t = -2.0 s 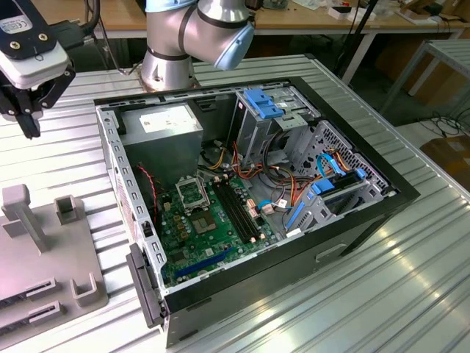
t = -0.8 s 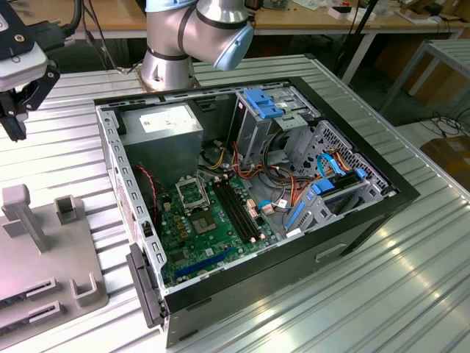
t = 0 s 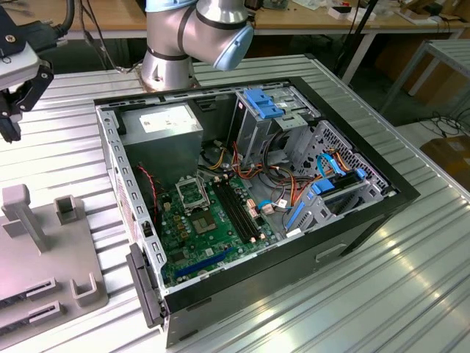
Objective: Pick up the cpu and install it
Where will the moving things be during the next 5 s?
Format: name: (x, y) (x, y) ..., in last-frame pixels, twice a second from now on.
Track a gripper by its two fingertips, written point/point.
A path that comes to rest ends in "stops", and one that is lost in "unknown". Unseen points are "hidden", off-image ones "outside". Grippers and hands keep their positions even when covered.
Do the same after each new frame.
gripper: (12, 135)/(12, 135) (9, 136)/(8, 136) (5, 136)/(5, 136) (1, 137)/(1, 137) outside outside outside outside outside outside outside

